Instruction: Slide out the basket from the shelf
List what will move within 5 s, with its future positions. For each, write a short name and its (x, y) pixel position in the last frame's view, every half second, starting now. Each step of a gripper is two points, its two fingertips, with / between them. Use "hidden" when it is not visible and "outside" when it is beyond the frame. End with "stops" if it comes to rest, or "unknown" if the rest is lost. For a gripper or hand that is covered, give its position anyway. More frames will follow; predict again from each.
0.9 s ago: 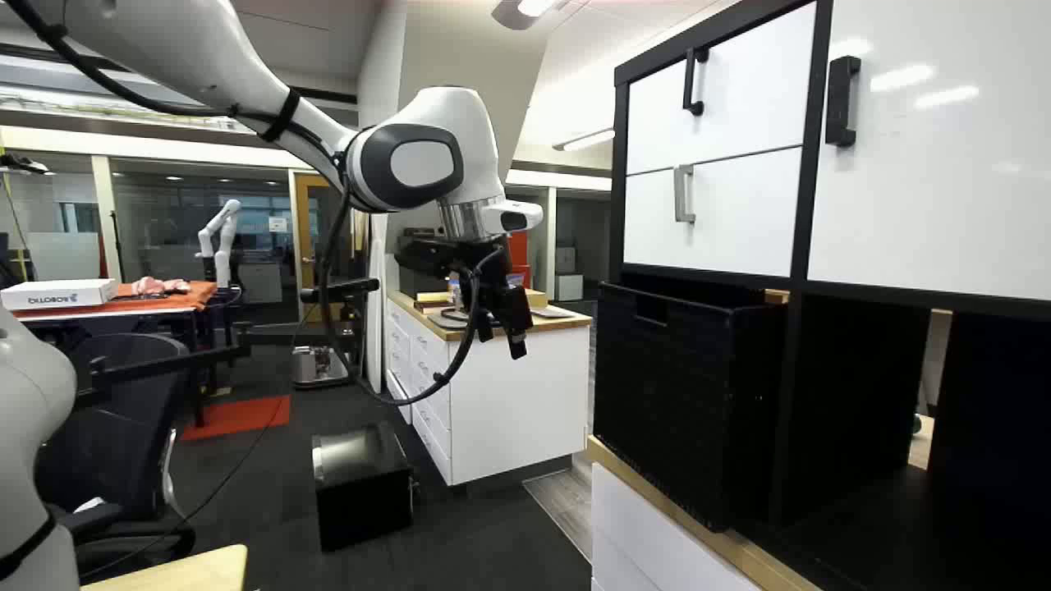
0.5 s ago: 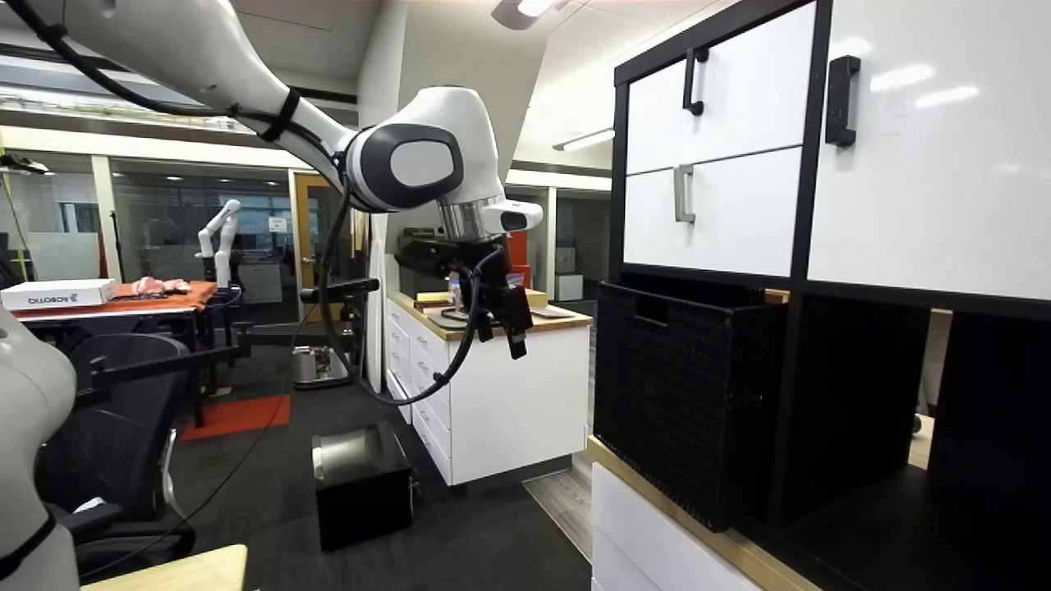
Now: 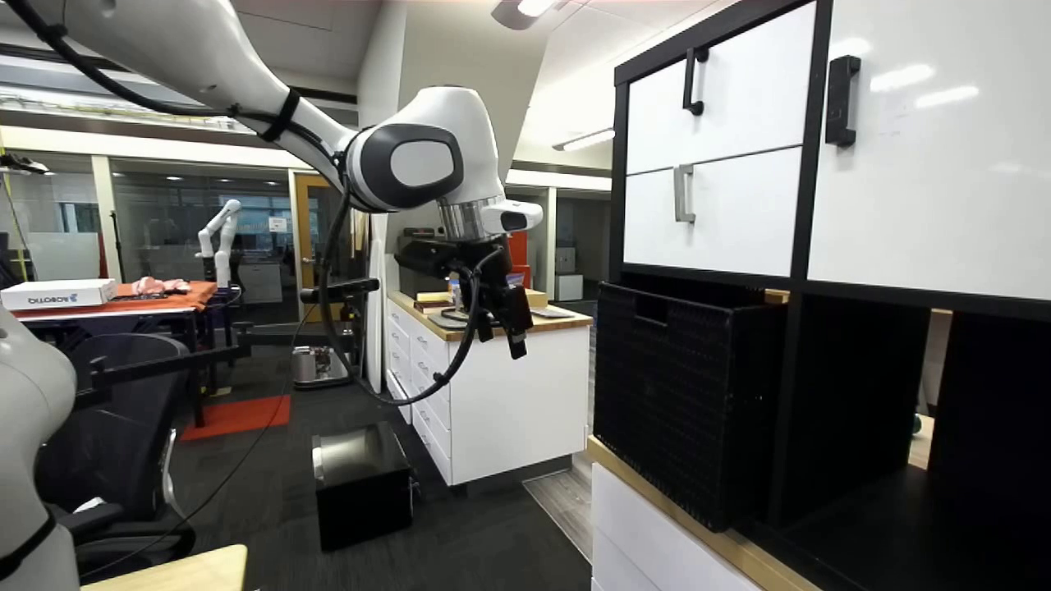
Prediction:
gripper: (519, 356)/(489, 341) (534, 349)/(499, 337) (576, 325)/(531, 322) (601, 294)/(552, 302) (606, 276)/(560, 295) (610, 280)/(569, 302) (612, 301)/(572, 323) (615, 287)/(576, 309) (620, 273)/(582, 295) (626, 276)/(588, 299) (625, 296)/(593, 314)

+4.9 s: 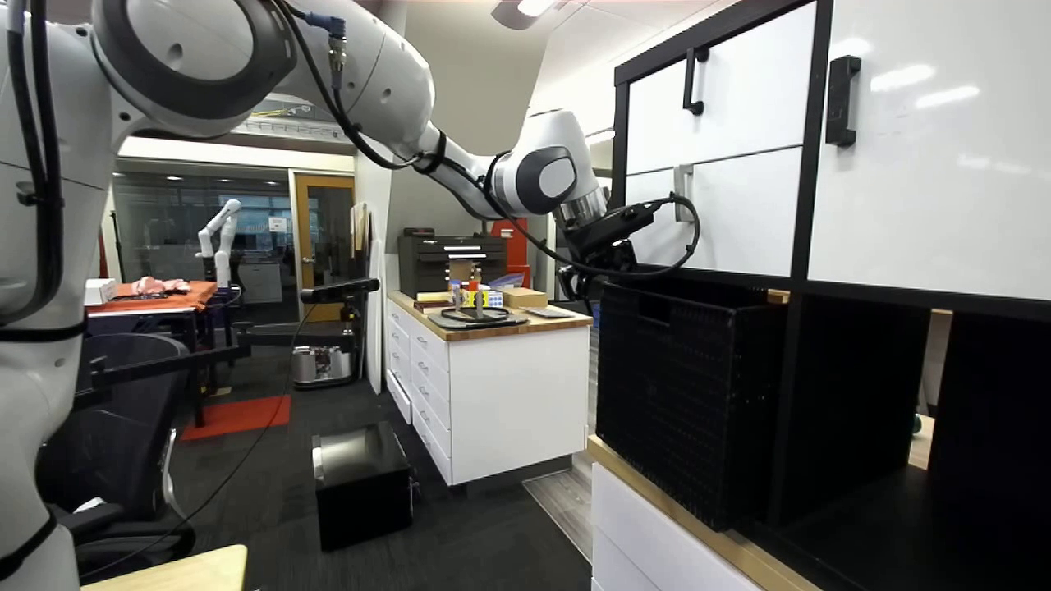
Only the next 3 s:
black woven basket: (700, 396) (692, 397) (685, 398) (678, 399) stops
gripper: (626, 294)/(591, 313) (620, 301)/(603, 310) (606, 305)/(603, 307) (586, 305)/(583, 307) (575, 292)/(557, 298) (574, 274)/(531, 281) (582, 250)/(533, 250)

